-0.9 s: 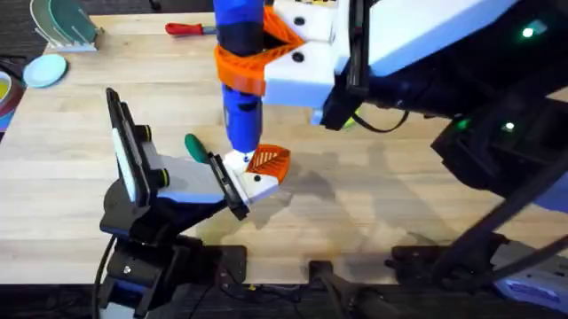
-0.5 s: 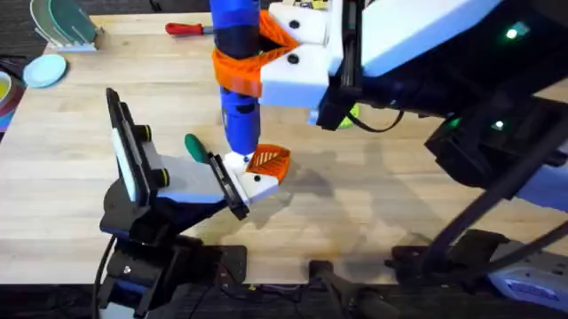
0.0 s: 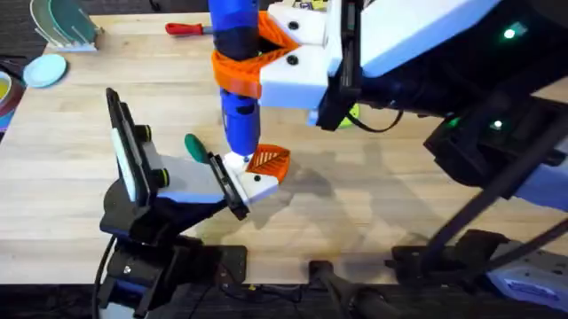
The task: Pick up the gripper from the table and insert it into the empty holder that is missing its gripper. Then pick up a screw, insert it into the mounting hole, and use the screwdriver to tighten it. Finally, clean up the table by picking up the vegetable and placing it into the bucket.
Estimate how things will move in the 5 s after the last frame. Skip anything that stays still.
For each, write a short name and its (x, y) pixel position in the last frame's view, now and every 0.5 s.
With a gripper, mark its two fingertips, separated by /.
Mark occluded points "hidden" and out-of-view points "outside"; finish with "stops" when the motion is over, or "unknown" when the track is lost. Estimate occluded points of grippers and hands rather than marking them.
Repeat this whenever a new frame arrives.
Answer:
blue electric screwdriver: (237, 68) (235, 73) (233, 60) (292, 34) (339, 65) (386, 96) (433, 127) (437, 120) stops
left gripper: (289, 151)/(290, 155) (289, 151)/(290, 155) (289, 151)/(290, 155) (289, 151)/(290, 155) (289, 151)/(290, 155) (289, 151)/(290, 155) (289, 151)/(290, 155) (289, 151)/(290, 155) (275, 132)/(306, 173) (251, 119)/(290, 146) (247, 124)/(226, 148)
right gripper: (212, 55)/(220, 35) (211, 62)/(218, 42) (208, 46)/(215, 26) (277, 3)/(283, 0) (321, 43)/(330, 36) (366, 83)/(377, 72) (410, 123)/(424, 108) (387, 127)/(423, 98) (359, 103)/(406, 78) (347, 103)/(390, 78) (347, 103)/(390, 78)

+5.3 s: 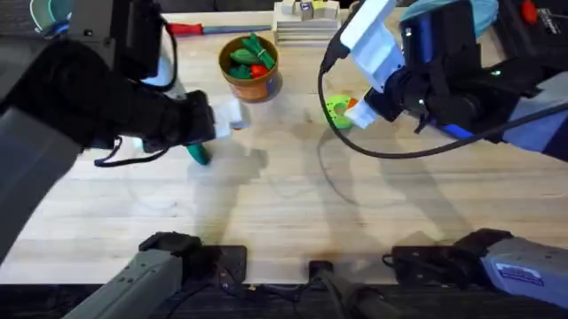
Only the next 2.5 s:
green toy cucumber: (197, 149) (197, 149) (197, 149) (207, 117) (218, 85) (228, 53)
left gripper: (245, 127)/(188, 149) (201, 134)/(162, 159) (214, 146)/(175, 167) (222, 113)/(189, 129) (231, 79)/(204, 92) (240, 46)/(218, 54)

